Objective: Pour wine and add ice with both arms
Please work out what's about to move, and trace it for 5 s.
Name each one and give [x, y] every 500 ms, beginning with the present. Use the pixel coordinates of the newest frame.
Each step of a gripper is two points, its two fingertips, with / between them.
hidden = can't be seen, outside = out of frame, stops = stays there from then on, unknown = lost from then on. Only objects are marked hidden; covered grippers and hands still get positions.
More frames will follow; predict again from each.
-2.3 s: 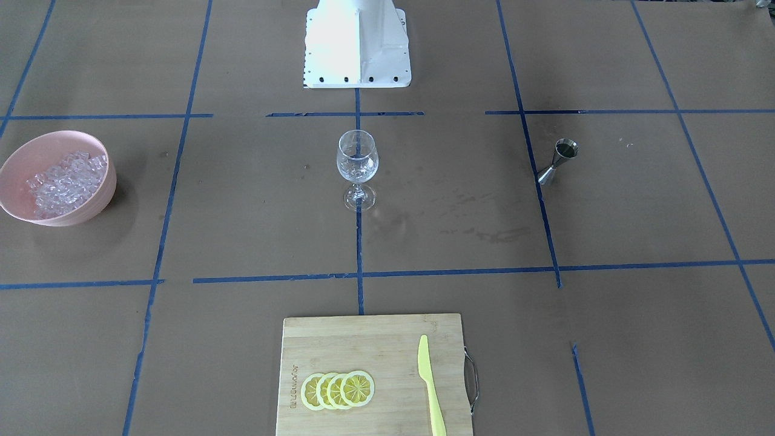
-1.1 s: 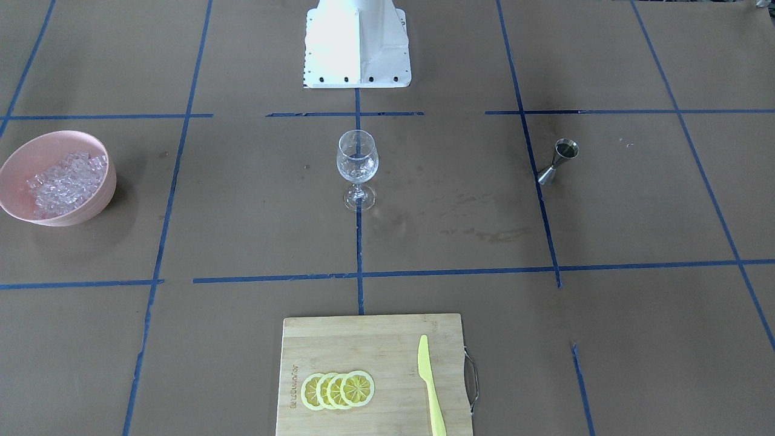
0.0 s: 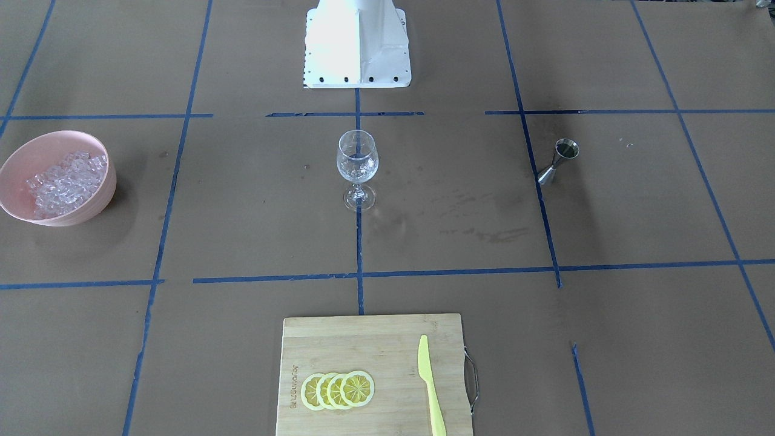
robot's left gripper: outside outside/[738, 137] [721, 160]/[666, 136] [658, 165]/[608, 149] [611, 154]/[565, 143] [593, 148]/[550, 140] [582, 158]/[541, 152] [578, 163]/[538, 157] [576, 165]/[536, 158] [573, 167]/[534, 161] [566, 172]/[537, 168]

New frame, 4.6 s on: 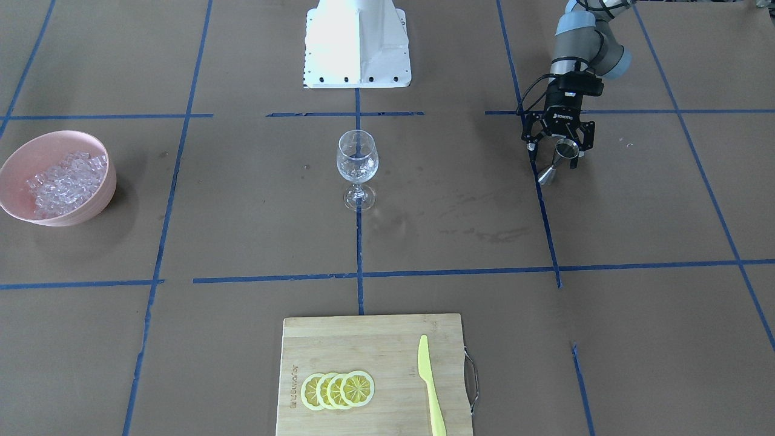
steel jigger: [558, 161] [558, 161] [558, 161] [558, 161] [559, 160] [562, 159] [559, 156] [544, 151] [529, 147] [482, 148] [442, 149]
robot's left gripper: [572, 168]/[534, 162] [564, 173]/[539, 169] [563, 174]/[545, 171] [564, 174]/[546, 171] [564, 174]/[546, 171] [563, 174]/[552, 172] [562, 171]/[552, 170] [561, 162]/[551, 160] [537, 162]/[526, 160] [485, 170]/[474, 167] [441, 167]/[430, 165]

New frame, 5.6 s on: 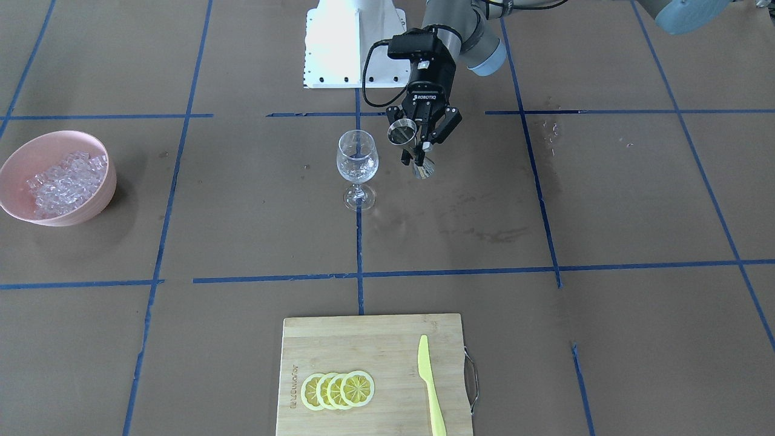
steel jigger: [411, 147] [405, 139] [400, 131] [398, 126] [397, 124] [397, 122] [397, 120] [398, 118] [398, 115] [396, 110] [435, 107]
robot's left gripper: [418, 166]/[408, 165] [412, 158]/[403, 159] [407, 146]/[399, 149] [406, 139]/[400, 143] [403, 137]/[399, 142] [402, 135]/[399, 140] [403, 133]/[402, 138] [402, 130]/[403, 136] [404, 126]/[404, 133] [404, 123]/[398, 129] [432, 129]/[423, 132]

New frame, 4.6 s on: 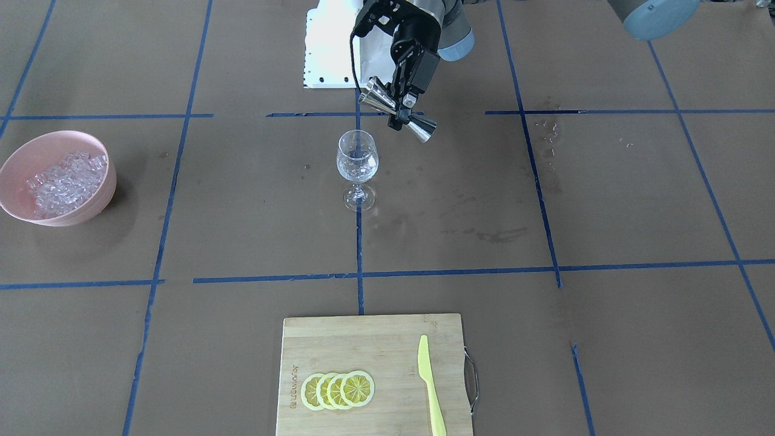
steel jigger: [396, 109] [439, 107] [483, 105] [523, 108] [554, 121] [572, 143] [581, 162] [581, 172] [576, 174] [571, 176] [567, 177]
robot's left gripper: [404, 124]/[398, 129] [437, 129]/[428, 132] [485, 128]/[475, 129] [529, 124]/[518, 122] [551, 137]/[541, 134] [569, 159]/[559, 156] [582, 179]/[573, 177] [582, 191]/[572, 189] [580, 193]/[571, 192] [575, 191]/[565, 190] [565, 194]/[556, 192]

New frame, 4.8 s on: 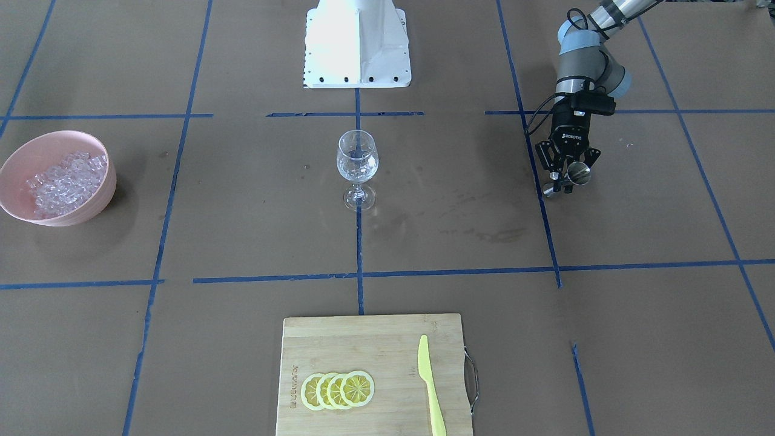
robot's left gripper: [568, 193]/[558, 192] [565, 194]/[555, 193] [576, 192]/[544, 188] [582, 188]/[542, 182] [590, 178]/[549, 172] [590, 176]/[546, 168] [628, 209]/[579, 197] [752, 239]/[689, 227] outside outside outside

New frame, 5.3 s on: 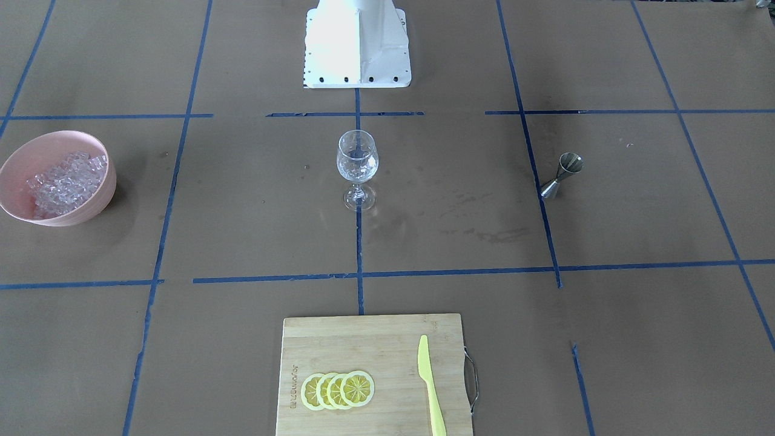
clear ice cube: [67, 184] [67, 184] [67, 184] [67, 184] [67, 184] [67, 184] [67, 184] [67, 184] [103, 174] [144, 162] [172, 154]
robot's right gripper: outside [31, 142]/outside [57, 157]/[16, 167] [68, 168]/[30, 179] [78, 180]/[43, 191] [81, 181]/[51, 191] [83, 180]/[55, 189] [76, 183]/[62, 187] [69, 175]/[54, 180] [108, 165]/[91, 171] [216, 142]/[199, 148]

